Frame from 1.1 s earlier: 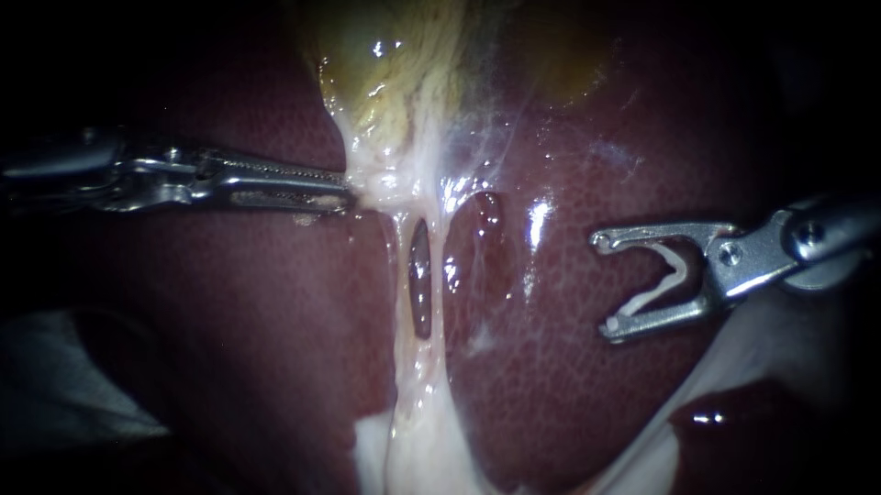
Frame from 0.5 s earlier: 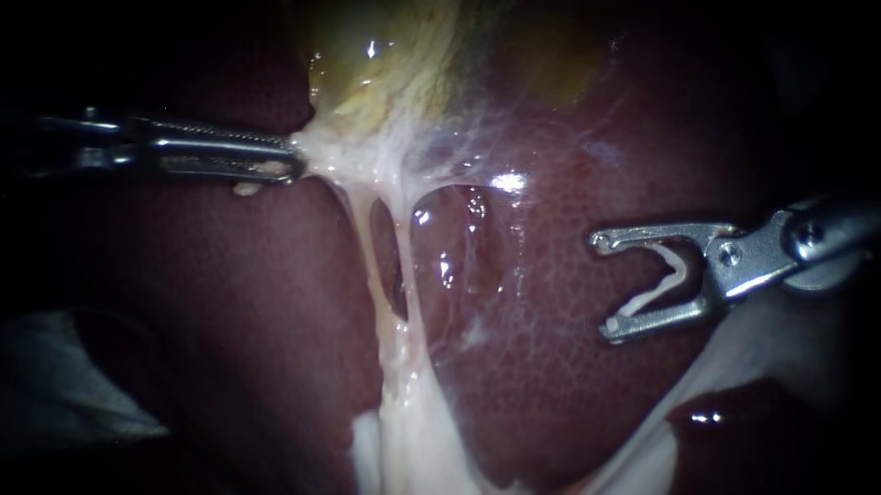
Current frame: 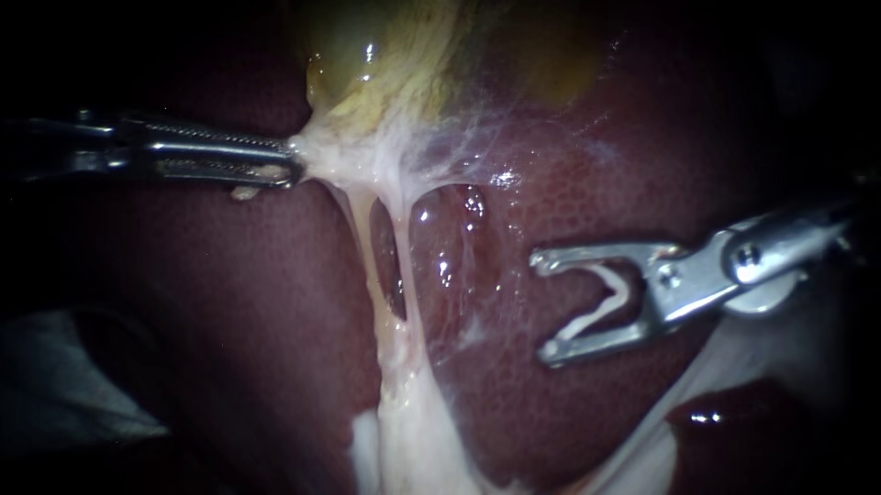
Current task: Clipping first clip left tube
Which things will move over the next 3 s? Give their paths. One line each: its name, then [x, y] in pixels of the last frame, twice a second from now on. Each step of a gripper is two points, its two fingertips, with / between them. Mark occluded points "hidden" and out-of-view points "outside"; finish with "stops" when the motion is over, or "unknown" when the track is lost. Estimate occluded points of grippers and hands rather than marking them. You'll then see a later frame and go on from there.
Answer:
white surgical clip: [593, 301] [475, 330] [438, 334] [418, 328] [385, 354] [376, 383] [370, 378]
yellowish tissue tube: [376, 285] [377, 286] [377, 286] [375, 287] [369, 295] [369, 304] [371, 303]
right gripper: [534, 260]/[544, 357] [425, 290]/[424, 377] [395, 300]/[388, 378] [374, 293]/[374, 370] [334, 327]/[346, 402] [320, 367]/[335, 426] [318, 375]/[323, 401]

